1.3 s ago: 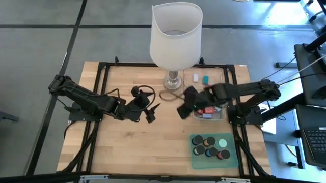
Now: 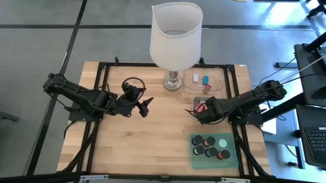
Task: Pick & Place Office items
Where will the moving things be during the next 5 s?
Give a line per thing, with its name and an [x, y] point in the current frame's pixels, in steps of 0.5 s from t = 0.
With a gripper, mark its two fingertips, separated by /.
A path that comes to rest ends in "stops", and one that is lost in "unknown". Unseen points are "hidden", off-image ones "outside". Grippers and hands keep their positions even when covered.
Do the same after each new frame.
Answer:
robot's left gripper: [146, 88]/[153, 97] [148, 89]/[154, 97] [144, 84]/[150, 91] [128, 73]/[131, 81] [129, 73]/[133, 83] [126, 71]/[131, 80] [124, 72]/[129, 80] [112, 64]/[118, 71] [109, 60]/[116, 68] [118, 71]/[126, 76] [117, 72]/[122, 74]
robot's right gripper: [215, 114]/[219, 112] [213, 113]/[219, 110] [212, 112]/[218, 106] [201, 104]/[205, 96] [203, 106]/[206, 97] [207, 105]/[209, 97] [211, 99]/[212, 92] [208, 95]/[210, 91] [204, 96]/[206, 92] [206, 90]/[210, 87] [205, 92]/[208, 87]

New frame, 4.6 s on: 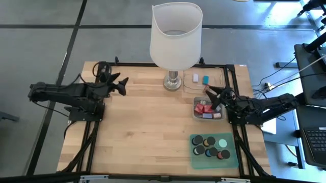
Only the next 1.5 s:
robot's left gripper: [120, 73]/[128, 77] [116, 71]/[121, 74] [118, 75]/[124, 77] [109, 75]/[116, 75]

